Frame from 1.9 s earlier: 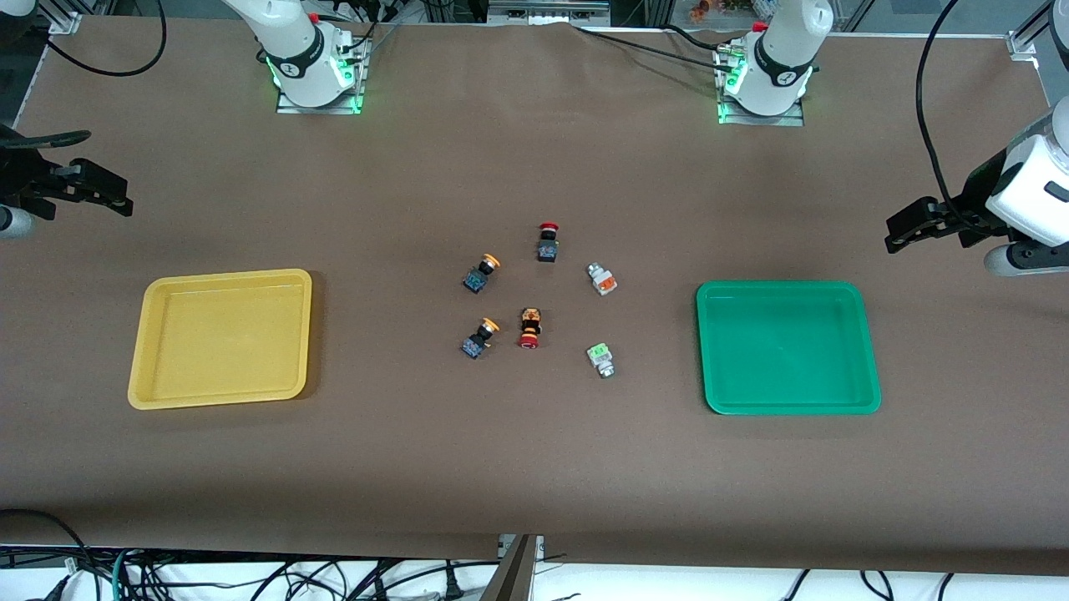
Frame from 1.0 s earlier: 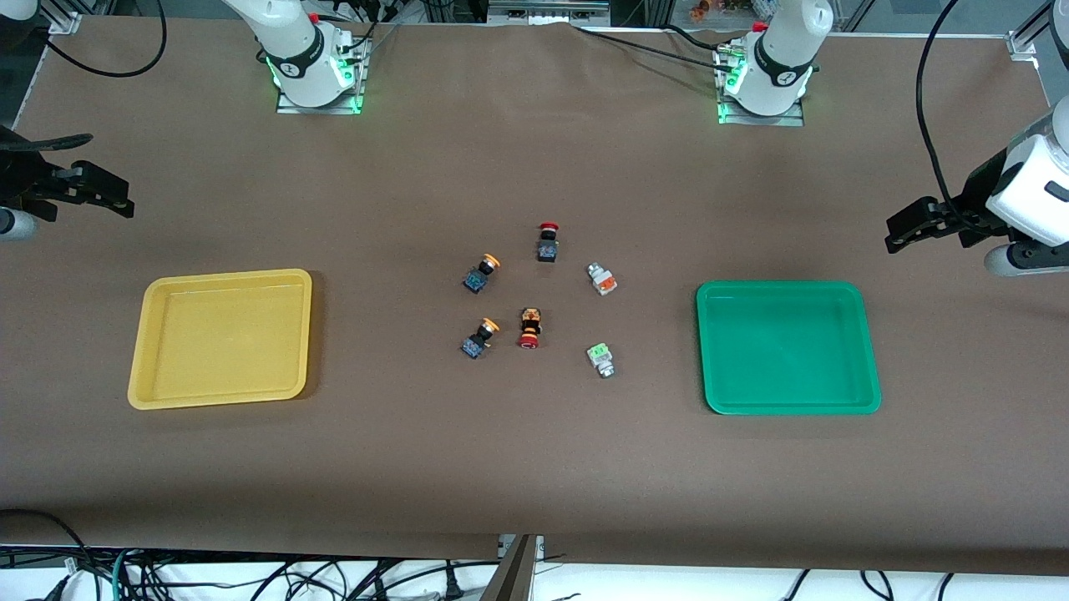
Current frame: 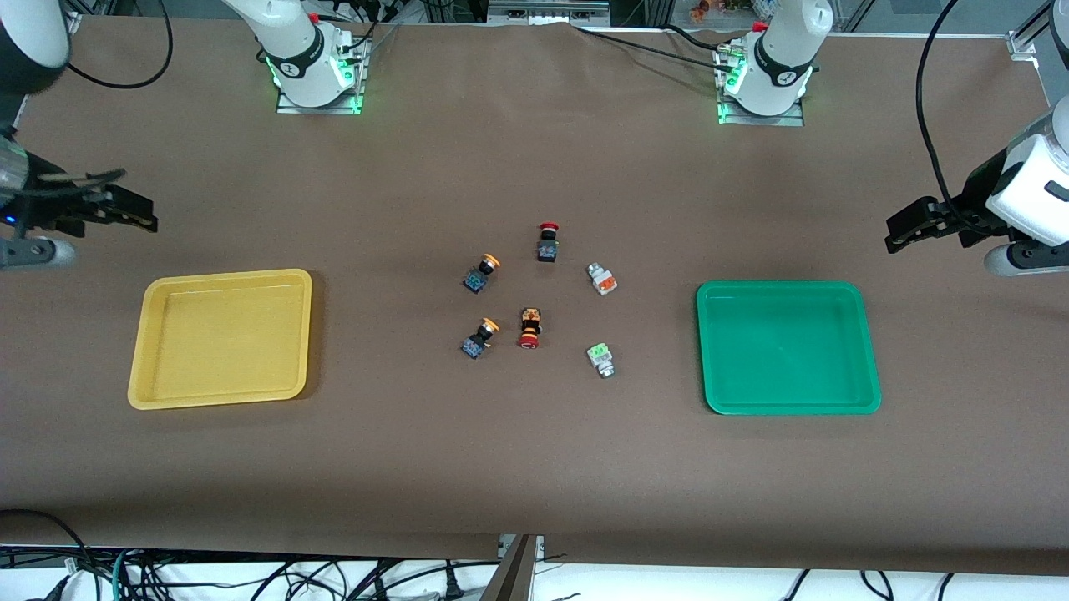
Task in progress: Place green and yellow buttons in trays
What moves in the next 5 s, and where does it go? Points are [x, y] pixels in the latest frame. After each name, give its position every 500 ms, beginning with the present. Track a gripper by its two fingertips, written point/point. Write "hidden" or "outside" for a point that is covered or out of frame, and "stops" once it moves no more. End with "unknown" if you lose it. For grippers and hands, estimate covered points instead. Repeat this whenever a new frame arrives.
yellow-capped push button: [481, 272] [481, 272] [481, 272] [481, 272] [481, 272] [481, 272] [481, 272] [481, 272] [394, 282] [251, 309] [186, 333]
robot's left gripper: [890, 246]/[958, 240] [889, 246]/[957, 240] [889, 246]/[957, 241] [887, 248]/[955, 242] [887, 248]/[955, 243] [887, 249]/[955, 243] [847, 255]/[911, 250] [725, 279]/[779, 269] [621, 297]/[664, 281] [585, 282]/[625, 266] [589, 286]/[626, 270]
robot's right gripper: [84, 229]/[151, 225] [193, 280]/[250, 280] [343, 313]/[388, 329] [444, 300]/[483, 321] [460, 289]/[497, 308] [449, 274]/[487, 294] [453, 267]/[489, 287] [467, 268]/[488, 280] [416, 293]/[434, 301] [219, 318]/[242, 319] [181, 331]/[202, 330]

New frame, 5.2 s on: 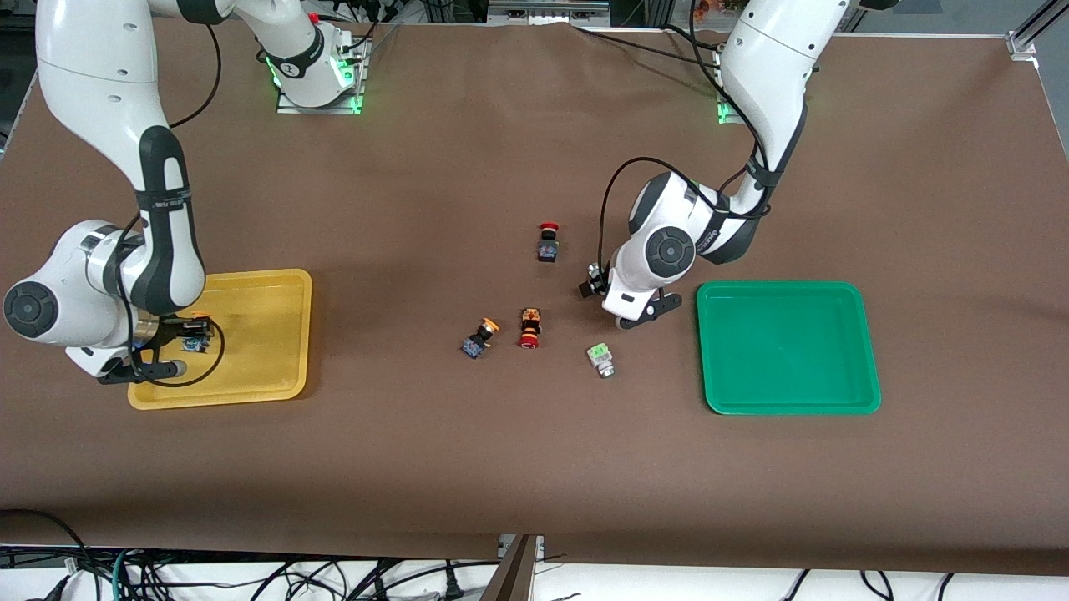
yellow-capped push button: [479, 337] [479, 337] [479, 337] [479, 337] [479, 337] [479, 337] [465, 342] [374, 350] [267, 349] [242, 337] [245, 337]
white button with orange block: [601, 279] hidden hidden hidden hidden [798, 347] hidden [798, 347] [798, 347] [798, 347] hidden
robot's left gripper: [589, 288]/[625, 272] [596, 285]/[613, 278] [667, 309]/[687, 305] [796, 342]/[818, 343] [790, 347]/[811, 348] [775, 341]/[815, 343] [675, 338]/[720, 337] [612, 362]/[651, 346] [585, 357]/[618, 339] [593, 353]/[609, 346] [609, 360]/[627, 355]
robot's right gripper: [187, 333]/[207, 332] [180, 339]/[209, 335] [214, 367]/[259, 363] [348, 347]/[391, 361] [431, 336]/[466, 362] [459, 331]/[492, 356] [470, 339]/[487, 351] [367, 347]/[388, 354] [236, 342]/[258, 342] [229, 336]/[251, 335] [205, 348]/[254, 343]

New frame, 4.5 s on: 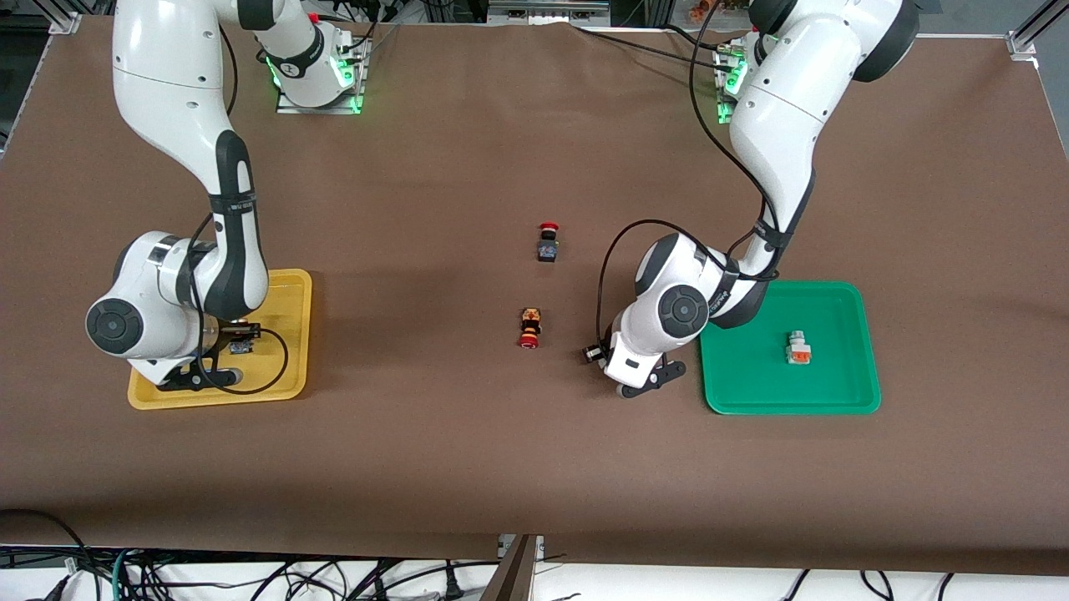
white button with green block: [601, 359] hidden hidden hidden hidden [753, 334] stops
robot's left gripper: [593, 353]/[609, 346] [609, 360]/[627, 355] [740, 331]/[761, 329] [747, 315]/[768, 314] [739, 319]/[758, 318] [743, 330]/[781, 328] [767, 338]/[817, 338] [835, 275]/[898, 277] [903, 234]/[971, 239] [913, 225]/[980, 228] [912, 225]/[978, 227]
robot's right gripper: [229, 336]/[251, 335] [205, 348]/[254, 343] [185, 350]/[237, 345] [146, 304]/[204, 302] [83, 221]/[151, 217] [81, 206]/[149, 203] stops

